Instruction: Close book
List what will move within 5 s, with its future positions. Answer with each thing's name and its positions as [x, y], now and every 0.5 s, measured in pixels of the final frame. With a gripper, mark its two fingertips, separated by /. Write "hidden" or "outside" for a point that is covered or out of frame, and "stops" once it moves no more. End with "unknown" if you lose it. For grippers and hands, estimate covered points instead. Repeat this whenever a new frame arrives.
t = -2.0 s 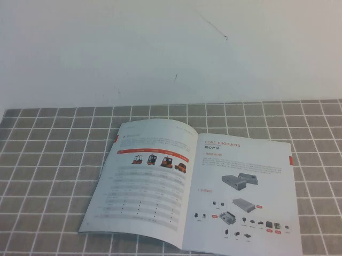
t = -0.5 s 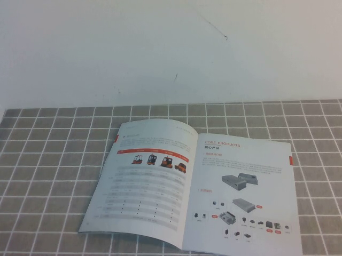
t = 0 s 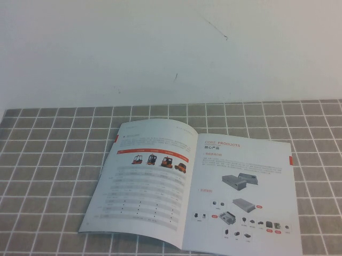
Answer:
left gripper: outside outside outside outside outside outside outside [68, 168]/[67, 178] [97, 153]/[96, 162] [105, 158]/[104, 166] [107, 164]/[106, 172]
right gripper: outside outside outside outside outside outside outside outside [277, 169]/[288, 185] [265, 191]/[270, 199] [264, 196]/[269, 204]

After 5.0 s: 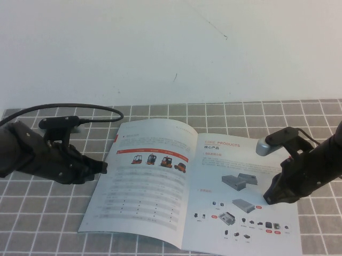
white product brochure book: [192, 188] [202, 188] [227, 187] [242, 186] [243, 196] stops
left gripper: [107, 164]/[106, 172] [130, 169]/[128, 177] [174, 168]/[173, 177] [194, 151]/[195, 162] [160, 127]/[161, 140] [101, 131]/[99, 142] [63, 165]/[65, 172] [25, 199]/[31, 203] outside outside outside
right gripper: [264, 196]/[269, 204] [264, 196]/[269, 204] [264, 196]/[269, 204] [292, 170]/[300, 183] [327, 132]/[340, 153] outside outside outside outside outside outside

